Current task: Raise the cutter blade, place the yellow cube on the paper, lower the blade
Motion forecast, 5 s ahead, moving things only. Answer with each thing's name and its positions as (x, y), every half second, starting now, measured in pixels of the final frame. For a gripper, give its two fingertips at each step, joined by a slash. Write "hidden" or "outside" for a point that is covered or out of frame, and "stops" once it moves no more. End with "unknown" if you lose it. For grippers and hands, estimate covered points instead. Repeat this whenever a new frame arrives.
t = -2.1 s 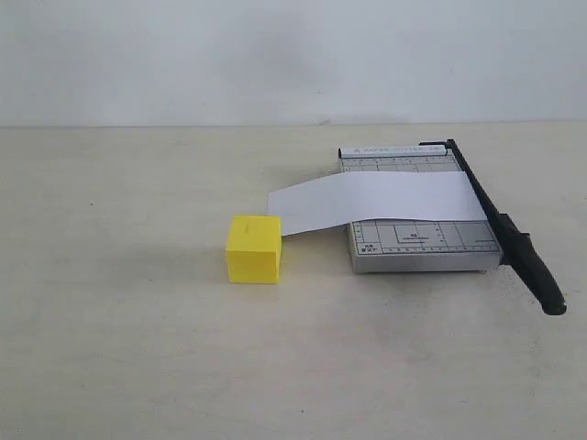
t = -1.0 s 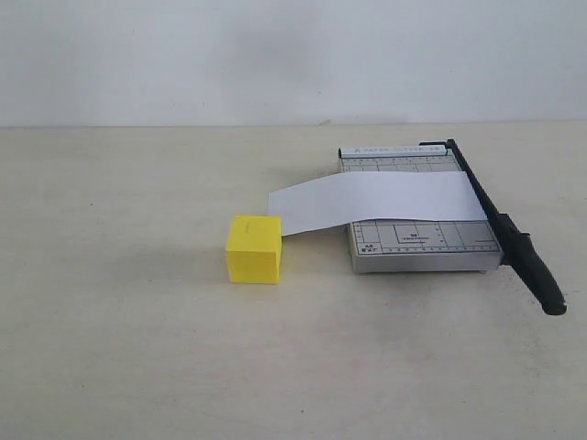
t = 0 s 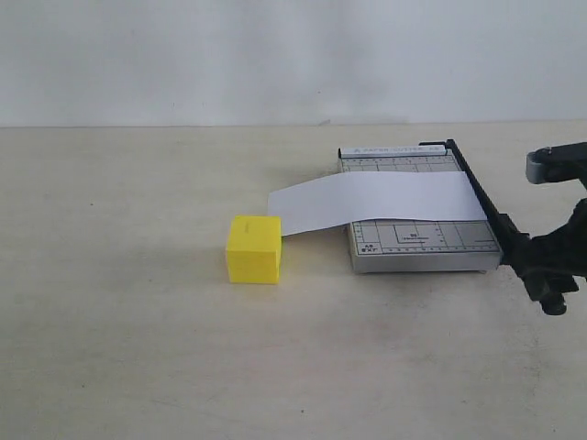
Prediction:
black cutter blade arm: (509, 233) (509, 233) (515, 208) (519, 187) (520, 179) stops
robot's right gripper: (555, 272)/outside (537, 287)/(576, 285) (550, 265)/(570, 265) (567, 183)/outside (531, 131)/(584, 126) outside outside outside outside outside outside

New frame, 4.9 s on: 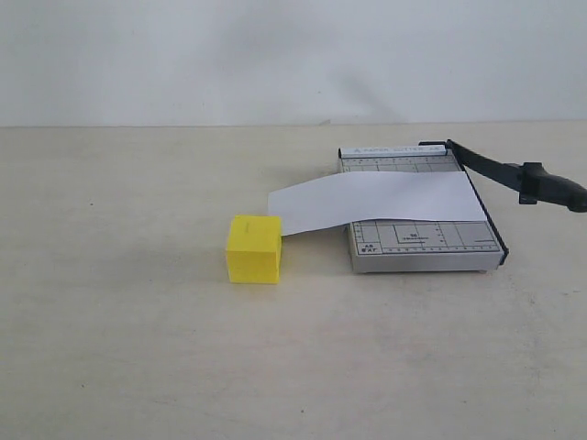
white paper strip: (377, 199) (377, 199) (377, 199) (377, 199) (377, 199) (377, 199) (377, 199) (377, 199) (382, 199) (395, 199) (400, 199)
robot's left gripper: outside outside outside outside (187, 70)/(191, 73) (347, 127)/(351, 130) (372, 182)/(375, 185) (386, 187)/(389, 189) (383, 197)/(386, 199) (407, 199)/(409, 202) (421, 203)/(423, 205)

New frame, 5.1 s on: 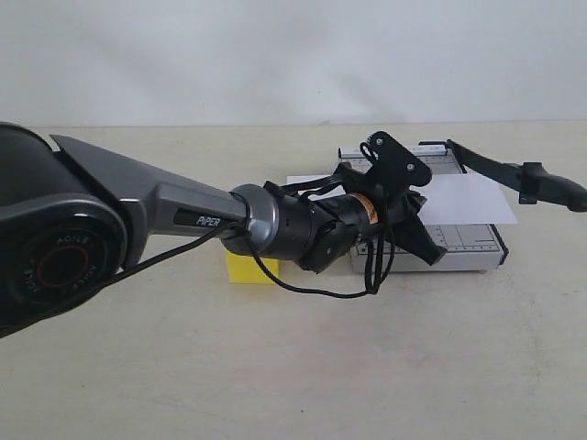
white paper strip: (400, 199) (400, 199) (400, 199) (404, 200) (428, 205) (424, 205) (422, 207) stops
robot's left gripper: (421, 202)/(424, 204) (427, 188)/(429, 190) (389, 174)/(391, 177) (385, 192)/(387, 194) (411, 199)/(414, 201) (401, 200)/(403, 202) (388, 197)/(390, 199) (380, 191)/(394, 202) (395, 175)/(420, 195) (385, 150)/(410, 170) (342, 155)/(366, 175)

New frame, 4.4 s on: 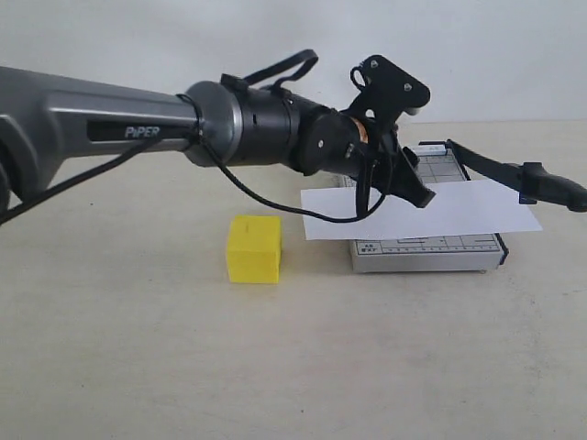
robot's left gripper: (388, 156)/(413, 176) (353, 149)/(376, 169) (244, 132)/(289, 151) (240, 202)/(298, 211) (210, 193)/(266, 197) (222, 209)/(276, 219) (233, 210)/(286, 217) (218, 209)/(273, 215) (239, 211)/(294, 216) (230, 218)/(285, 224) (230, 230)/(284, 236)

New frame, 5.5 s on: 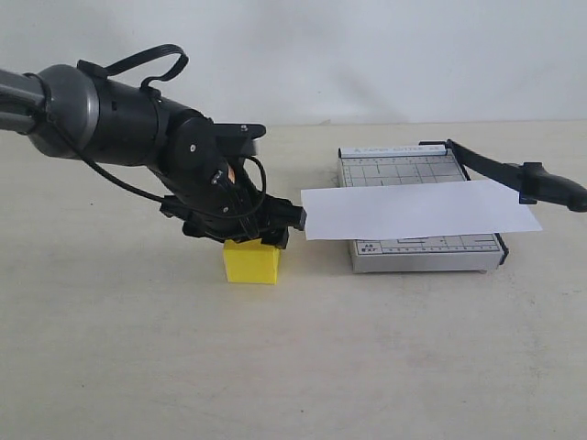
yellow cube: (252, 249) (251, 249) (248, 251) (322, 172) (373, 172) (382, 183) (386, 192) (388, 195) (392, 192) stops
robot's left gripper: (233, 237)/(286, 243) (233, 238)/(286, 244) (233, 235)/(281, 242) (314, 137)/(361, 158) (364, 147)/(410, 171) (374, 159)/(418, 182) (375, 172)/(417, 196) (378, 172)/(420, 195) (381, 167)/(424, 190) (382, 164)/(427, 187) (385, 139)/(427, 159)

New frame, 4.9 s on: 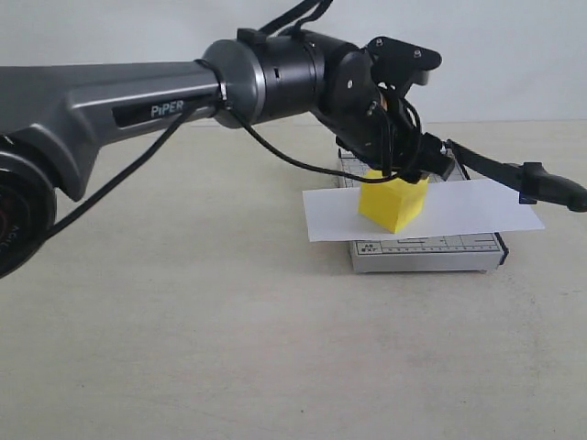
robot's left gripper: (384, 149)/(430, 172) (399, 124)/(402, 125) (315, 144)/(319, 146) (171, 253)/(175, 256) (117, 327)/(121, 330) (117, 329)/(120, 332) (1, 243)/(3, 246) outside outside outside outside

